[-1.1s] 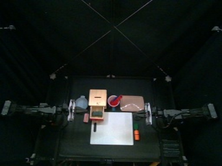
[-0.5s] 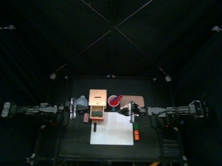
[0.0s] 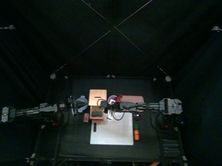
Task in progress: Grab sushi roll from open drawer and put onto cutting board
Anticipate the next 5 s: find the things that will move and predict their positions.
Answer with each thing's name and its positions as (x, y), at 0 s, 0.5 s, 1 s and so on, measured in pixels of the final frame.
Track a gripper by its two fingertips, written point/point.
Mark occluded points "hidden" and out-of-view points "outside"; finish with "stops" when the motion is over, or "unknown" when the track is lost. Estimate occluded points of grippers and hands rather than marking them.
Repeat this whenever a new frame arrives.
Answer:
dark green sushi roll: (97, 114) (97, 114) (97, 114) (97, 114) (97, 114) (97, 114) (97, 114) (97, 113) (102, 116) (110, 123) (114, 127)
robot's left gripper: (87, 105)/(87, 105) (86, 101)/(86, 101) (85, 98)/(85, 98) stops
robot's right gripper: (105, 112)/(105, 112) (97, 110)/(97, 110) (96, 115)/(97, 111) (96, 116)/(97, 109) (96, 116)/(97, 109) (96, 115)/(97, 108) (97, 116)/(97, 110) (96, 116)/(97, 110) (99, 112)/(101, 106) (111, 119)/(116, 116) (113, 124)/(118, 124)

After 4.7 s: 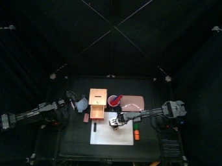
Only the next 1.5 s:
dark green sushi roll: (113, 126) (114, 128) (114, 131) (114, 131)
robot's right gripper: (111, 123)/(117, 121) (112, 125)/(118, 126) (111, 128)/(118, 129) (113, 118)/(118, 115)

